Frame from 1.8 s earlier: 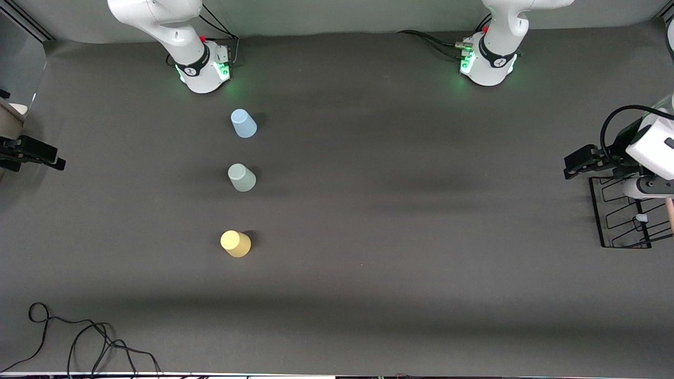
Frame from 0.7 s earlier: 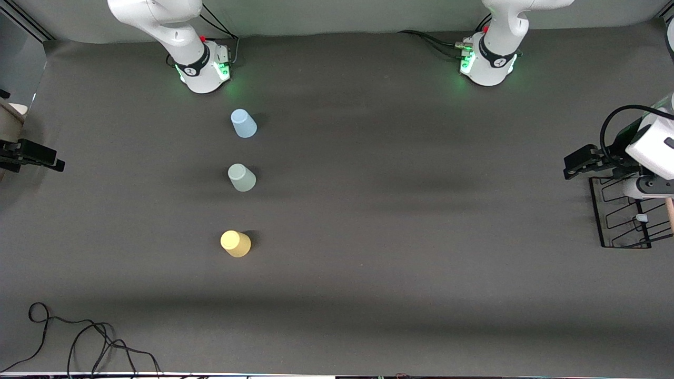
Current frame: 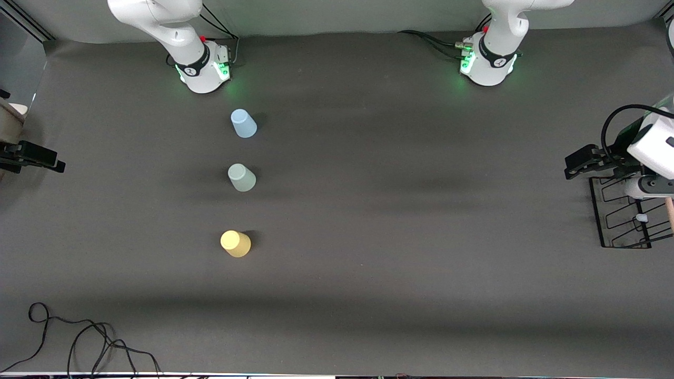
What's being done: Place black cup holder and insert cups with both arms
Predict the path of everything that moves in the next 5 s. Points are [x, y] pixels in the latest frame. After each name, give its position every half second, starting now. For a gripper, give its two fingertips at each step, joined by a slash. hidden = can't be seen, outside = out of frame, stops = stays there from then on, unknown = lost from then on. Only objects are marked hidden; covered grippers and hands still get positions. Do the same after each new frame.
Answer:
black wire cup holder with wooden handle: [635, 206] [635, 206] [635, 206] [635, 206] [635, 206] [635, 206] [635, 206] [635, 206] [639, 207] [616, 212] [588, 217]
robot's left gripper: [569, 175]/[614, 175] [600, 168]/[648, 167] outside outside outside [663, 174]/outside [650, 187]/outside [654, 189]/outside [662, 190]/[668, 191] outside [641, 200]/[648, 201]

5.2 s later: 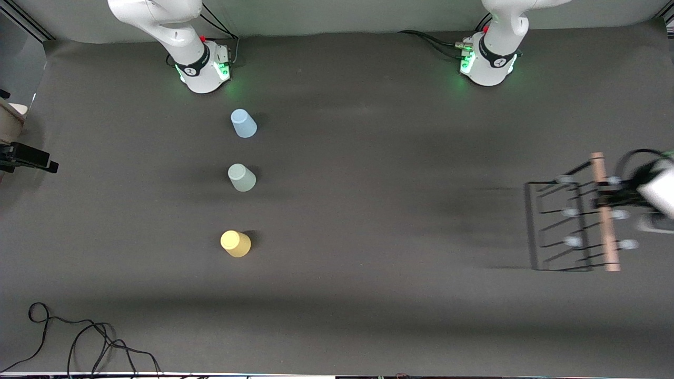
black wire cup holder with wooden handle: [578, 219] [473, 205] [368, 190] [351, 193] [338, 197] stops
robot's left gripper: [597, 205]/[604, 205] [456, 185]/[463, 186] [364, 161]/[370, 161] [333, 167]/[338, 167] [328, 179]/[334, 179] [329, 182]/[334, 182] [317, 184]/[340, 183] [345, 166]/[384, 165] [451, 158]/[496, 159] [537, 151]/[582, 152] [562, 156]/[606, 154]
robot's right gripper: [15, 168]/[55, 169] [15, 167]/[55, 168] [16, 166]/[55, 166] [16, 166]/[56, 166] [17, 165]/[57, 165] [18, 165]/[57, 165] [30, 165]/[68, 165] [51, 165]/[88, 166] [92, 168]/[128, 173] [157, 173]/[189, 181] [191, 177]/[219, 184]

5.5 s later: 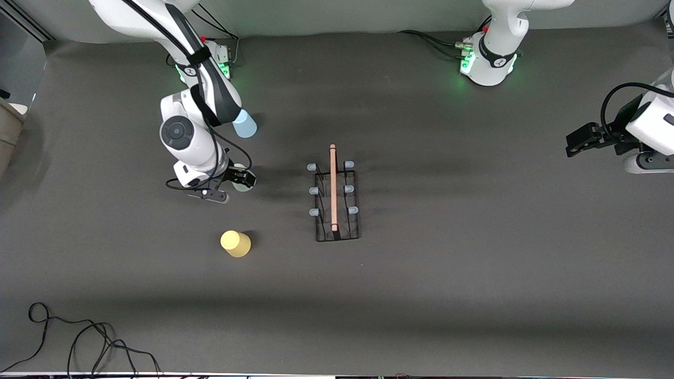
pale green cup: [242, 177] [241, 176] [239, 175] [241, 170] [270, 161] [306, 171] [308, 172] stops
robot's right gripper: [221, 179]/[248, 185] [224, 177]/[248, 183] [228, 178]/[245, 182] [217, 168]/[234, 173] [256, 157]/[274, 166] [292, 168]/[309, 178] [295, 167]/[312, 177] [296, 166]/[316, 178] [289, 167]/[314, 182] [235, 191]/[264, 202] [208, 215]/[235, 223]

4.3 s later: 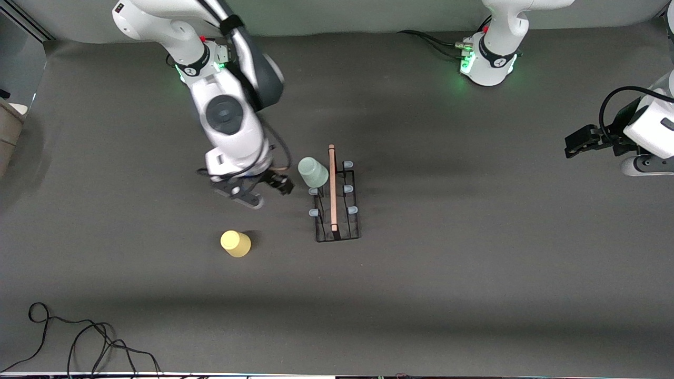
yellow cup: [236, 243] [236, 243] [236, 243] [235, 243] [233, 241] [237, 236] [281, 218] [301, 215] [313, 217] [317, 217] [318, 216]
robot's right gripper: [255, 179]/[284, 192] [209, 207]/[237, 216] [211, 223]/[238, 231] [215, 230]/[240, 238] [221, 235]/[238, 241] [224, 227]/[242, 233] [270, 206]/[288, 216] [296, 198]/[313, 209] [304, 202]/[321, 213] [288, 205]/[313, 222] [227, 216]/[257, 230]

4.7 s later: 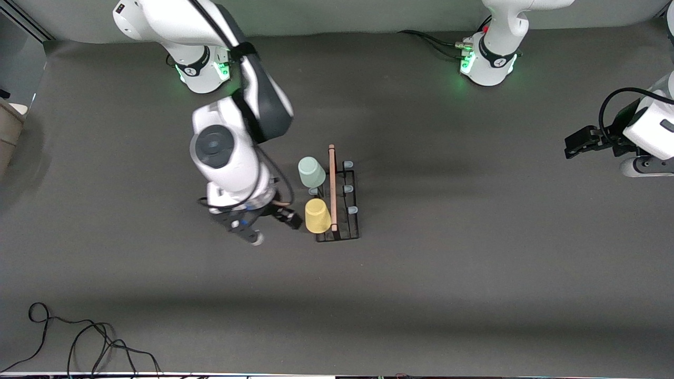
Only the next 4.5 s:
robot's right gripper: [269, 210]/[296, 225] [198, 215]/[229, 230] [180, 209]/[211, 224] [167, 210]/[199, 225] [116, 173]/[154, 179] [53, 165]/[94, 169] [39, 167]/[80, 170] [40, 168]/[81, 171] [36, 171]/[76, 174] [30, 173]/[71, 174]

